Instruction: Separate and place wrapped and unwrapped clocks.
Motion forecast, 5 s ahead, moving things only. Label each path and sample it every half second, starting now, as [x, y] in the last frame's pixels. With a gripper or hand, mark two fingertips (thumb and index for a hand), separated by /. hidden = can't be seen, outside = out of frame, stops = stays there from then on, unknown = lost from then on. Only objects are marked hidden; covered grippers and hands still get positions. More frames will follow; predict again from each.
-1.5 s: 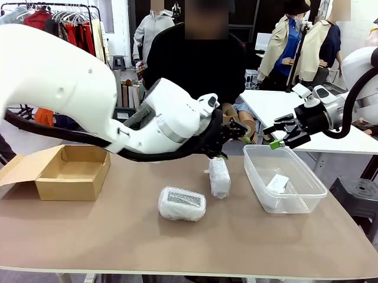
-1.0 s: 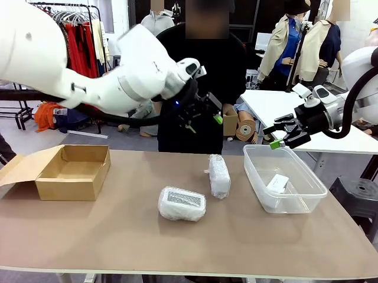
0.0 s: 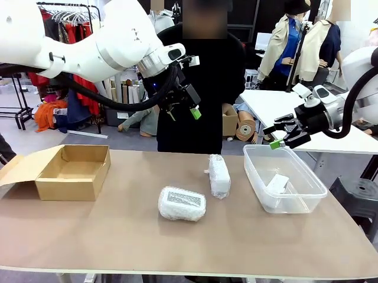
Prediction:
robot's left gripper: [198, 117]/[179, 118] [189, 121]/[172, 122] [150, 127]/[143, 124] [129, 124]/[130, 120] [129, 125]/[130, 120] [122, 116]/[126, 104] [121, 108]/[124, 96] [122, 102]/[124, 91] [123, 104]/[126, 93] stops

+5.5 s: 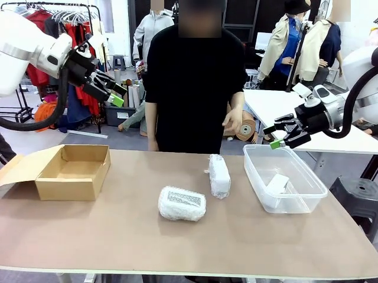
hand on the left: [158, 154]/[155, 159] [161, 152]/[158, 157] [169, 152]/[165, 156] [172, 151]/[168, 155] [169, 150]/[165, 154] [163, 150]/[160, 153] stops
hand on the right: [223, 125]/[227, 131] [223, 126]/[226, 135] [222, 129]/[224, 144] [220, 130]/[222, 148] [218, 129]/[220, 147] [215, 128]/[217, 145] [214, 127]/[216, 144] [214, 127]/[217, 144] [214, 126]/[218, 143] stops
robot's right gripper: [265, 133]/[271, 146] [265, 133]/[271, 146] [265, 133]/[271, 146] [265, 133]/[271, 146] [265, 133]/[271, 146] [265, 133]/[271, 146] [264, 132]/[269, 145] [255, 121]/[257, 133] [254, 118]/[255, 130] [256, 120]/[259, 131] [256, 119]/[259, 131]

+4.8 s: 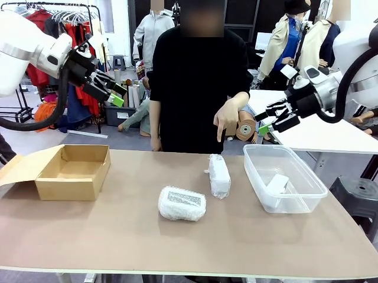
robot's left gripper: [123, 104]/[126, 93] [123, 104]/[126, 93] [129, 118]/[129, 107] [160, 130]/[153, 119] [169, 135]/[163, 124] stops

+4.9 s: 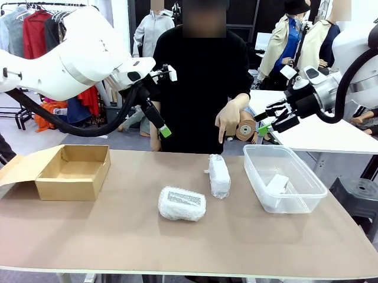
robot's left gripper: [168, 135]/[162, 124] [168, 135]/[162, 124] [168, 135]/[162, 124] [168, 135]/[162, 124] [178, 141]/[167, 131] [200, 144]/[181, 138] [217, 148]/[193, 144] [223, 147]/[199, 144] [220, 147]/[196, 146] [227, 150]/[204, 152] [231, 158]/[208, 158]

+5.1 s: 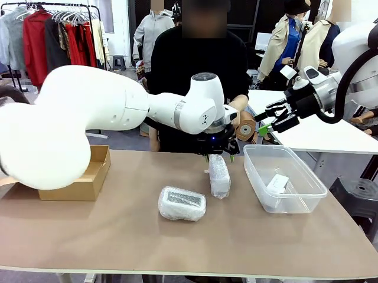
narrow bubble-wrapped clock: [219, 176] [219, 176] [219, 176] [219, 176] [217, 171] [211, 162] [199, 159] [190, 158] stops
hand on the right: [218, 127]/[222, 144] [218, 127]/[222, 144] [219, 130]/[223, 145] [224, 142]/[227, 150] outside outside outside outside outside outside outside
robot's left gripper: [232, 160]/[210, 160] [235, 167]/[212, 167] [233, 173]/[211, 173] [227, 175]/[211, 174] [224, 170]/[212, 170] [220, 156]/[207, 155] [207, 154]/[193, 153] [200, 155]/[186, 153] stops

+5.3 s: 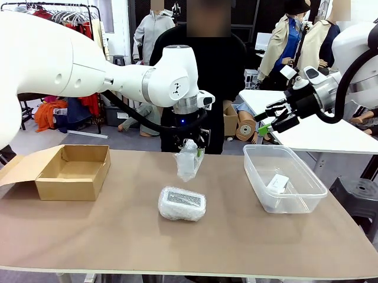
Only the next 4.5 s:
narrow bubble-wrapped clock: [189, 160] [181, 147] [174, 134] [164, 117] [161, 104] [160, 102] [160, 103] [160, 103] [160, 103] [143, 94]
robot's left gripper: [200, 156]/[187, 154] [199, 157]/[186, 155] [187, 133]/[174, 132] [171, 111]/[157, 110] [171, 95]/[157, 94] [171, 99]/[157, 97] [171, 99]/[157, 97] [171, 99]/[157, 97] [171, 99]/[157, 97] [159, 91]/[145, 90]

